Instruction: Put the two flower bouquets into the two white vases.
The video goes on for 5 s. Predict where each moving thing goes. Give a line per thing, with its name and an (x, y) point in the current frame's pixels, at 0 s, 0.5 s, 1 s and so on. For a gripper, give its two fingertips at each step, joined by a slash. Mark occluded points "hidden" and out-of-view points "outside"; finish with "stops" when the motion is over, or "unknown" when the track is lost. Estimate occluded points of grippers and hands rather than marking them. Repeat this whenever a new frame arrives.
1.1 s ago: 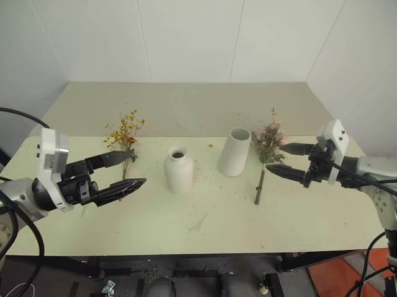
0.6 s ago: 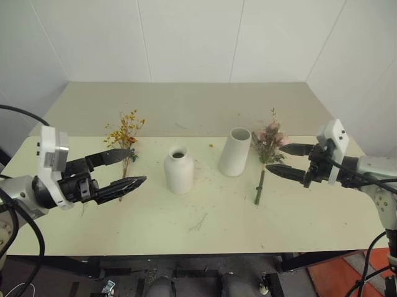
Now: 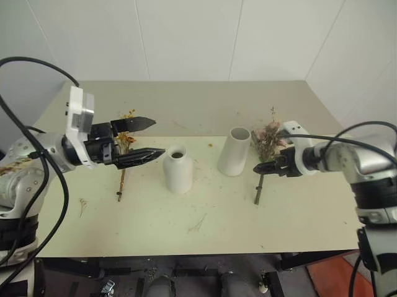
pink rose bouquet: (267, 150) (266, 150) (276, 113) (291, 41) (259, 34) (248, 54) (240, 76) (233, 77) (234, 78) (235, 78) (239, 77)
left gripper: (156, 122)/(166, 150) (157, 126)/(166, 154) (148, 130)/(158, 159) (139, 132)/(150, 161) (135, 135)/(147, 163) (133, 133)/(146, 162) (128, 135)/(142, 164) (116, 150)/(134, 173) (96, 162)/(118, 170) (117, 166)/(128, 170) (130, 163)/(135, 167)
right gripper: (267, 161)/(253, 170) (265, 162)/(258, 170) (276, 129)/(272, 134) (278, 70)/(274, 73) (248, 66)/(243, 68) (238, 85)/(233, 86) (241, 112)/(233, 116) (264, 128)/(246, 143) (260, 129)/(250, 155) (256, 136)/(252, 164) (258, 135)/(252, 164)

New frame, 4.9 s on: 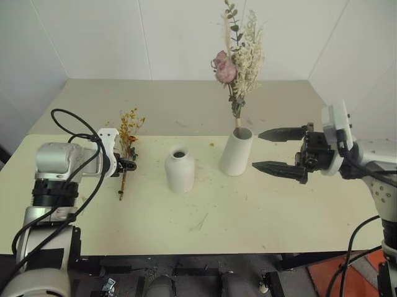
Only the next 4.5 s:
yellow flower bouquet: (126, 146) (127, 146) (126, 71) (140, 32) (182, 50) (188, 80) (189, 113) (191, 122) stops
left gripper: (131, 162)/(136, 166) (127, 166)/(131, 171) (130, 113)/(132, 116) (146, 76)/(148, 79) (184, 93)/(185, 96) (188, 122)/(190, 125) (168, 131)/(177, 139) (125, 158)/(139, 175) (113, 159)/(128, 180) (112, 157)/(128, 179)
right gripper: (257, 135)/(252, 164) (259, 135)/(251, 163) (260, 136)/(251, 163) (257, 137)/(249, 165) (262, 138)/(252, 165) (264, 140)/(252, 167) (266, 139)/(254, 166) (269, 140)/(257, 166) (270, 147)/(259, 169) (270, 148)/(259, 170)

